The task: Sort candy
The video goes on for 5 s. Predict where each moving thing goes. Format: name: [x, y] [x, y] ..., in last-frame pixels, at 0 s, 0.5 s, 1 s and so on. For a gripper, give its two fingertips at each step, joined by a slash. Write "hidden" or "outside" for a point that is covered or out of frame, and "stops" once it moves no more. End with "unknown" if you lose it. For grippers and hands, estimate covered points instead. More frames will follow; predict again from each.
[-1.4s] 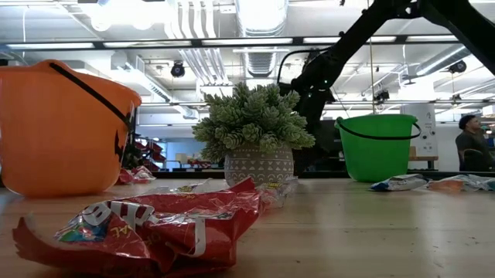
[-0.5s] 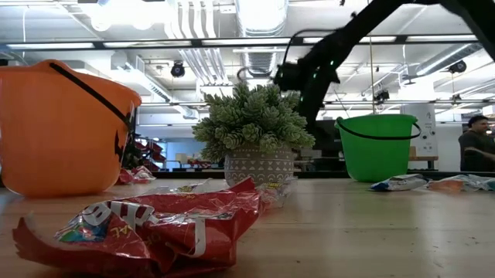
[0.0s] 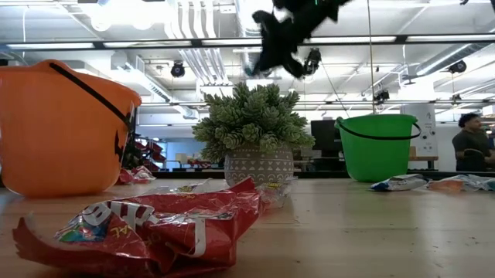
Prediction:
robot's right gripper: [250, 72]/[251, 72] outside outside outside outside outside outside outside outside outside outside

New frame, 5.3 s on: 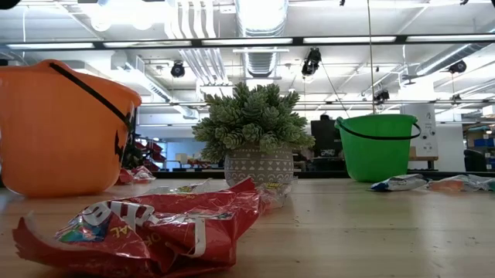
teal and orange candy packet: hidden hidden [49, 22] [55, 21] [77, 29] [64, 32] hidden hidden hidden hidden hidden
robot's left gripper: outside [36, 4]/[36, 4] [61, 20]/[61, 20] [68, 18]/[68, 18] [88, 29]/[88, 29] [74, 41]/[73, 38] [76, 50]/[70, 41] [94, 47]/[89, 43] [96, 42]/[92, 37] [95, 38]/[91, 32] [101, 27]/[97, 20]
robot's right gripper: outside outside outside [293, 21]/[301, 26] [312, 48]/[319, 48] [319, 54]/[326, 54] [329, 44]/[337, 46] [326, 21]/[335, 27] outside outside outside

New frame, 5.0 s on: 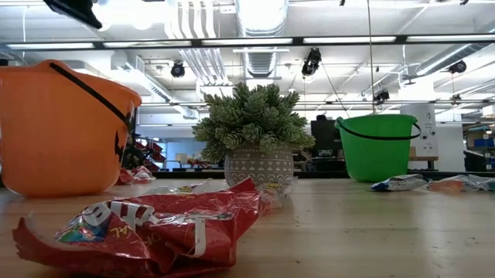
blue and silver candy packet: hidden hidden hidden hidden hidden hidden hidden hidden hidden [472, 126] [411, 62]
robot's left gripper: [101, 27]/[97, 20] outside outside outside outside outside outside outside outside outside outside
robot's right gripper: outside outside outside [483, 95]/outside [457, 122]/outside outside outside outside outside outside [349, 34]/[350, 35]

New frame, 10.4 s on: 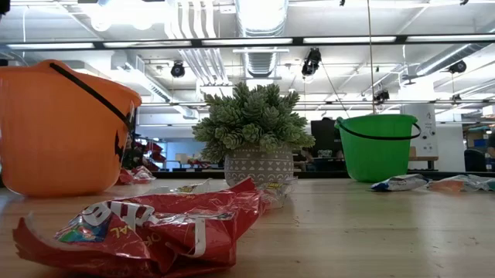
robot's left gripper: outside outside outside outside outside outside stops
robot's right gripper: outside outside outside outside/[246, 3] [240, 55]/[249, 65] [244, 108]/[254, 115] [242, 122]/[251, 128] [249, 142]/[260, 147] [253, 154]/[265, 159] [260, 169]/[273, 173] [267, 184]/[280, 186]

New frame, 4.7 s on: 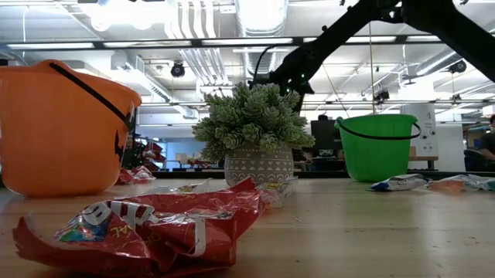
small reddish wrapped candy: hidden hidden hidden hidden [244, 72] [223, 37] hidden hidden hidden hidden hidden
robot's left gripper: [137, 0]/outside [137, 0]/outside [137, 0]/outside [137, 0]/outside [138, 1]/outside outside outside outside outside outside outside
robot's right gripper: [263, 177]/[277, 180] [271, 184]/[279, 185] [275, 183]/[275, 183] [270, 158]/[270, 158] [256, 95]/[256, 95] [221, 37]/[221, 37] outside outside outside outside outside

